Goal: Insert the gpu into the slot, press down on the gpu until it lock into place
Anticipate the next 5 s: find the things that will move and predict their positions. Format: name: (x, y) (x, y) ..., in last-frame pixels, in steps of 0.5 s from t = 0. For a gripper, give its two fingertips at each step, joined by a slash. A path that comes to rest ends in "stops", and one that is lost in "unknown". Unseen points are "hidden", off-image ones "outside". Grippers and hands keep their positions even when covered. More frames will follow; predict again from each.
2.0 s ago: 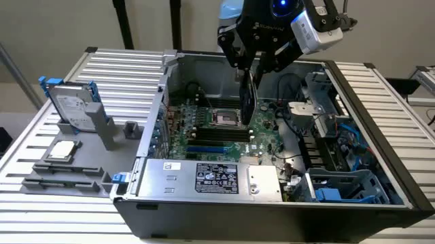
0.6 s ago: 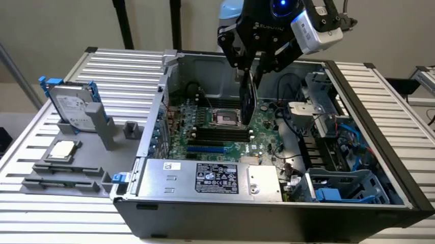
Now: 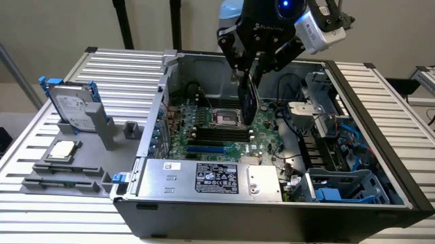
graphics card with black cooler: (246, 94) (246, 94) (245, 94) (244, 94) (242, 94) (241, 94) (239, 94) (238, 94) (237, 95) (235, 96) (234, 97)
gripper: (252, 85)/(243, 85) (251, 85)/(242, 86) (250, 86)/(242, 87) (249, 87)/(241, 88) (248, 87)/(241, 89) (248, 88)/(240, 90) (247, 89)/(240, 92) (246, 90)/(240, 93) (246, 90)/(240, 94) stops

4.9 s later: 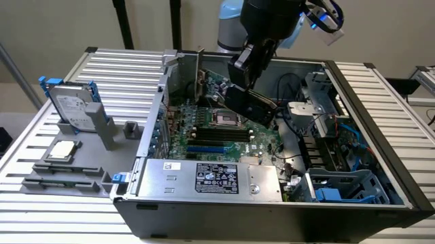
graphics card with black cooler: (235, 97) (233, 99) (232, 100) (231, 102) (231, 104) (230, 106) (225, 108) (220, 110) (216, 112) (213, 115) (212, 119)
gripper: (244, 92)/(240, 96) (243, 93)/(240, 98) (242, 94)/(239, 100) (241, 96)/(239, 102) (240, 98)/(239, 104) (239, 99)/(239, 105) (236, 100)/(236, 106) (228, 102)/(227, 109) (223, 106)/(223, 112) (222, 109)/(222, 115) (221, 112)/(221, 118)

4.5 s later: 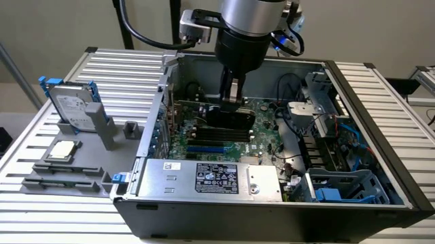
graphics card with black cooler: (213, 115) (212, 119) (210, 122) (209, 125) (207, 128) (205, 130) (204, 132) stops
gripper: (222, 109)/(222, 115) (221, 112)/(221, 118) (221, 115)/(220, 122) (219, 119)/(219, 125) (216, 121)/(216, 128) (214, 124)/(214, 130) (213, 127)/(213, 133) stops

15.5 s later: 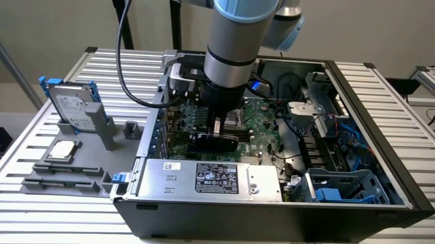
gripper: (210, 135)/(210, 141) (210, 136)/(210, 142) (210, 136)/(210, 142) (210, 131)/(210, 139) (211, 124)/(210, 133) (209, 127)/(209, 129) (204, 128)/(204, 128) (198, 128)/(198, 128) (193, 128)/(193, 128) stops

